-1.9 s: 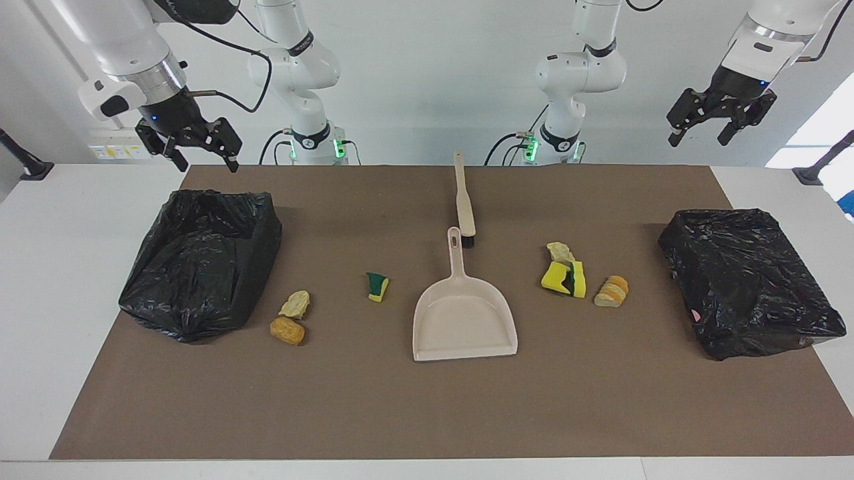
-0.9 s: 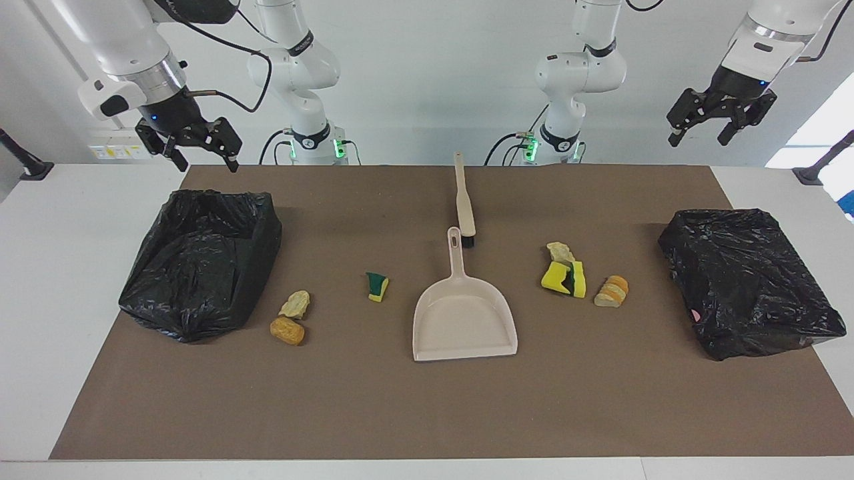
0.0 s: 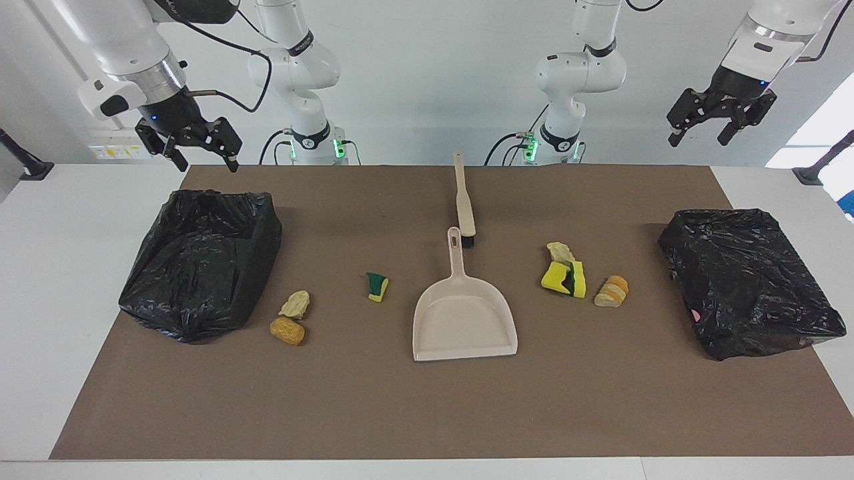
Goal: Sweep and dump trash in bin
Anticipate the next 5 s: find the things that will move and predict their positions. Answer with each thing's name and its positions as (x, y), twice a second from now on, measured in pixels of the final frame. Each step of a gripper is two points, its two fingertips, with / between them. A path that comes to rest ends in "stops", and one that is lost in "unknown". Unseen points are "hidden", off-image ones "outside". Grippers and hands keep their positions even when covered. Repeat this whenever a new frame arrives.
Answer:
robot's right gripper: (187, 169)/(234, 169) (188, 169)/(234, 170) (189, 169)/(235, 169) (194, 170)/(241, 170) (221, 186)/(267, 187) (272, 219)/(317, 221) (323, 243)/(366, 245) (372, 245)/(415, 245) (408, 252)/(449, 249) (444, 263)/(481, 259) (444, 266)/(479, 265)

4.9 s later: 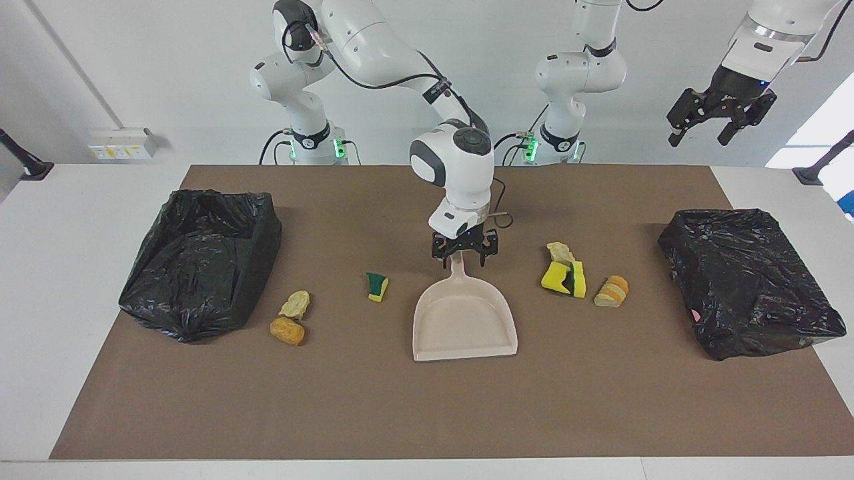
beige dustpan: (463, 312) (463, 312) (463, 312) (454, 309) (416, 308) (382, 292) (372, 274) (371, 262) (373, 258) (374, 260) (387, 265)
beige hand brush: hidden hidden hidden (464, 204) (464, 204) (464, 204) (464, 204) (464, 204) (463, 204) (468, 205) (512, 209)
robot's left gripper: (676, 143)/(722, 142) (676, 143)/(722, 142) (670, 143)/(716, 142) (592, 153)/(635, 155) (530, 168)/(567, 172) (466, 184)/(500, 185) (449, 187)/(481, 188) (444, 177)/(474, 177) (451, 179)/(470, 179) (458, 179)/(467, 179) (490, 175)/(500, 174)
robot's right gripper: (446, 267)/(480, 265) (439, 261)/(473, 261) (446, 260)/(468, 260) (441, 256)/(453, 255) (380, 257)/(392, 253) (329, 253)/(339, 244) (317, 246)/(324, 235) (317, 240)/(323, 229) (318, 240)/(322, 228) (320, 248)/(323, 237) (335, 253)/(338, 242)

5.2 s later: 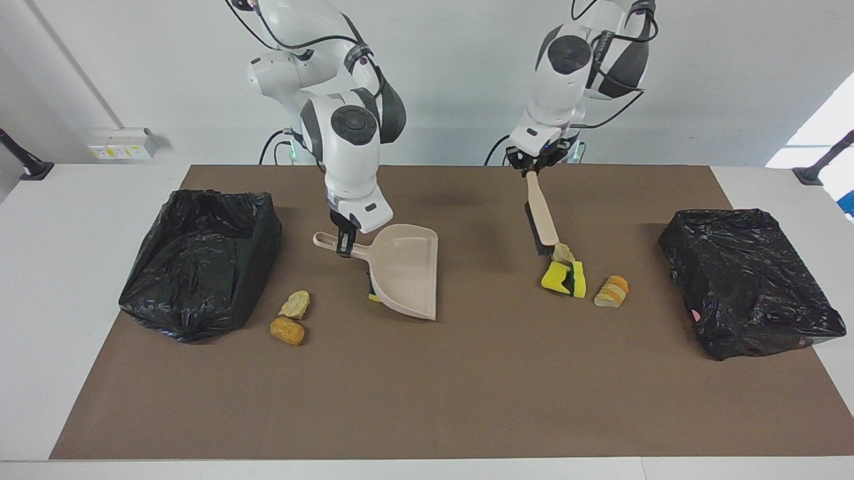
beige dustpan: (395, 267) (427, 268) (434, 271) (435, 271) (435, 271) (436, 271) (436, 271) (436, 271) (436, 271) (434, 268) (433, 264)
beige hand brush: (539, 212) (615, 240) (653, 269) (628, 275) (578, 261) (517, 246) (491, 245) (491, 232) (531, 211) (527, 221) (493, 234)
yellow-green sponge piece: (556, 277) (556, 277) (556, 277) (555, 277) (530, 273) (473, 267) (437, 268) (426, 267) (426, 267) (424, 265) (421, 261)
yellow-green sponge piece: (576, 279) (576, 279) (576, 279) (574, 278) (547, 273) (488, 262) (452, 259) (445, 257) (444, 257) (442, 254) (440, 251)
striped bread piece: (611, 291) (611, 291) (611, 291) (605, 291) (562, 287) (501, 275) (467, 273) (459, 272) (459, 272) (457, 269) (452, 266)
torn bread scrap: (560, 253) (560, 253) (560, 253) (560, 253) (551, 250) (525, 242) (523, 241) (526, 241) (526, 241) (515, 245) (482, 257)
robot's left gripper: (522, 175)/(532, 174) (603, 202)/(613, 201) (640, 238)/(651, 238) (616, 243)/(626, 242) (566, 229)/(575, 229) (506, 216)/(515, 216) (478, 215)/(487, 216) (477, 202)/(486, 202) (516, 180)/(524, 176) (504, 195)/(511, 192) (469, 209)/(477, 207)
robot's right gripper: (346, 256)/(348, 245) (385, 255)/(387, 245) (389, 261)/(390, 251) stops

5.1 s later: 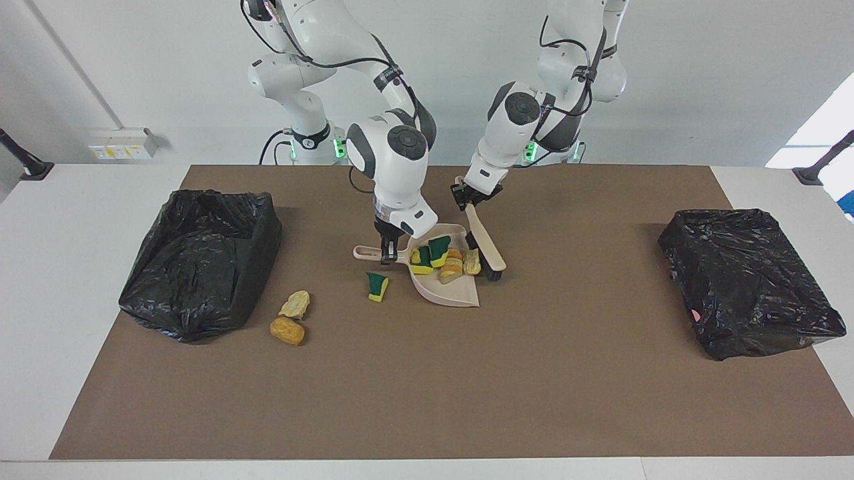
beige dustpan: (432, 263) (431, 261) (428, 260) (427, 260) (394, 250) (330, 236) (249, 226) (186, 221) (168, 220) (160, 213) (137, 209)
beige hand brush: (483, 236) (465, 237) (484, 236) (507, 208) (487, 204) (468, 213) (465, 217) stops
yellow-green sponge piece: (420, 260) (416, 259) (414, 256) (414, 256) (378, 247) (313, 234) (233, 224) (169, 216) (158, 217) (171, 215) (158, 213)
yellow-green sponge piece: (439, 251) (435, 249) (434, 248) (434, 248) (400, 237) (337, 222) (257, 212) (197, 208) (190, 209) (216, 207) (227, 217)
striped bread piece: (451, 265) (436, 271) (435, 269) (435, 269) (403, 260) (341, 247) (262, 238) (197, 233) (185, 235) (214, 236) (224, 241)
torn bread scrap: (471, 261) (455, 264) (459, 263) (459, 262) (429, 251) (368, 236) (289, 226) (227, 226) (217, 236) (243, 241) (244, 241)
robot's left gripper: (461, 209)/(470, 208) (450, 207)/(459, 207) (466, 206)/(475, 205) (490, 173)/(499, 172) (475, 174)/(484, 174) (452, 189)/(461, 188) (451, 191)/(460, 190) (450, 193)/(460, 192) (440, 194)/(471, 191) (484, 223)/(515, 217) (553, 239)/(585, 234)
robot's right gripper: (386, 264)/(385, 253) (383, 263)/(383, 252) (380, 260)/(381, 250) (379, 260)/(380, 249) (343, 255)/(344, 243) (267, 241)/(269, 229) (181, 231)/(183, 219) (109, 215)/(113, 202) (101, 203)/(107, 192) (98, 187)/(103, 176) (69, 175)/(73, 163)

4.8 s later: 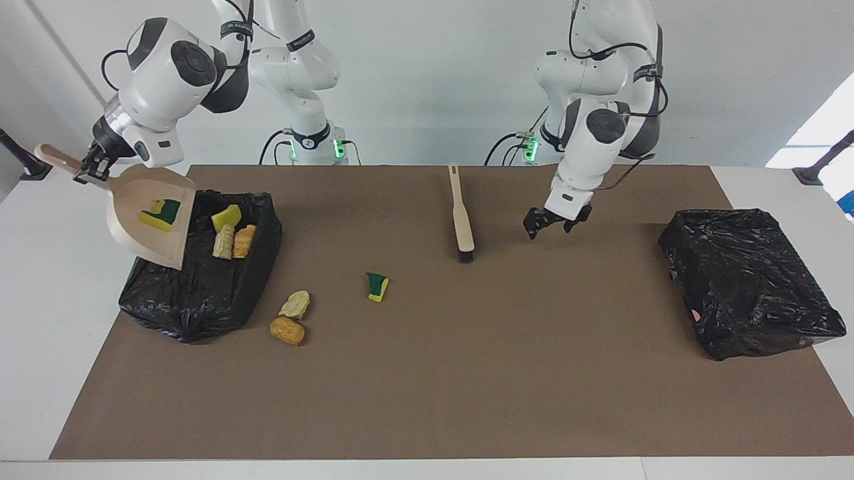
beige dustpan: (140, 211) (130, 205) (133, 203) (145, 210) (170, 215) (201, 215) (227, 223) (254, 242) (299, 259) (354, 285) (412, 301)
yellow-green sponge piece: (160, 213) (155, 213) (161, 212) (176, 222) (201, 234) stops
robot's left gripper: (532, 237)/(564, 231) (592, 222)/(626, 219) (615, 185)/(654, 183) (648, 142)/(691, 141) stops
robot's right gripper: (79, 180)/(84, 169) (73, 172)/(77, 160) (79, 166)/(83, 154) (103, 175)/(106, 163) (94, 164)/(96, 152) (131, 178)/(136, 167) (166, 189)/(174, 180) (202, 196)/(214, 189) (272, 207)/(285, 203) (339, 231)/(353, 229) (404, 241)/(417, 240)

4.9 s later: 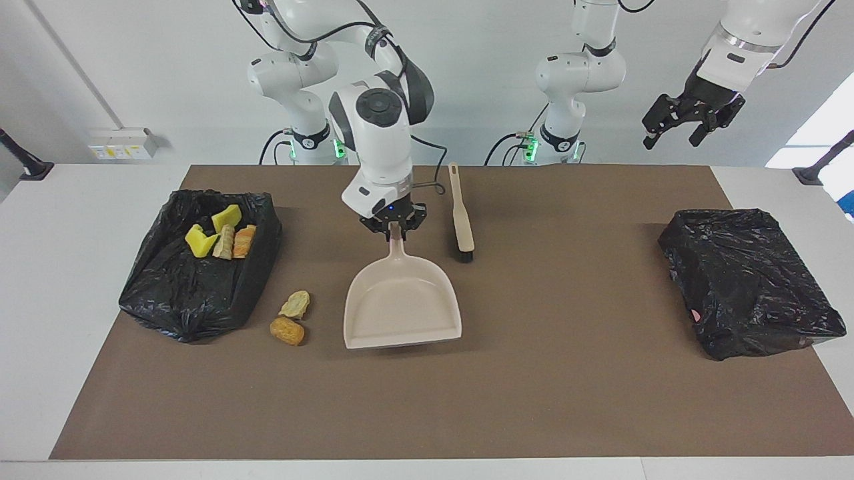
beige dustpan: (402, 296) (460, 322) (471, 333) stops
robot's left gripper: (650, 146)/(693, 143) (650, 146)/(693, 143) (650, 146)/(693, 143) (650, 146)/(693, 143) (650, 146)/(693, 143) (650, 146)/(693, 143) (650, 146)/(693, 143) (650, 146)/(693, 143) (650, 146)/(693, 143) (646, 146)/(689, 143) (612, 186)/(657, 186)
robot's right gripper: (391, 239)/(404, 238) (453, 266)/(466, 266) (462, 280)/(474, 280) (450, 266)/(489, 266) (424, 236)/(466, 238) (393, 203)/(434, 208) (406, 181)/(441, 181) (412, 167)/(446, 166) (440, 177)/(469, 174) (443, 186)/(464, 184) (446, 187)/(461, 185)

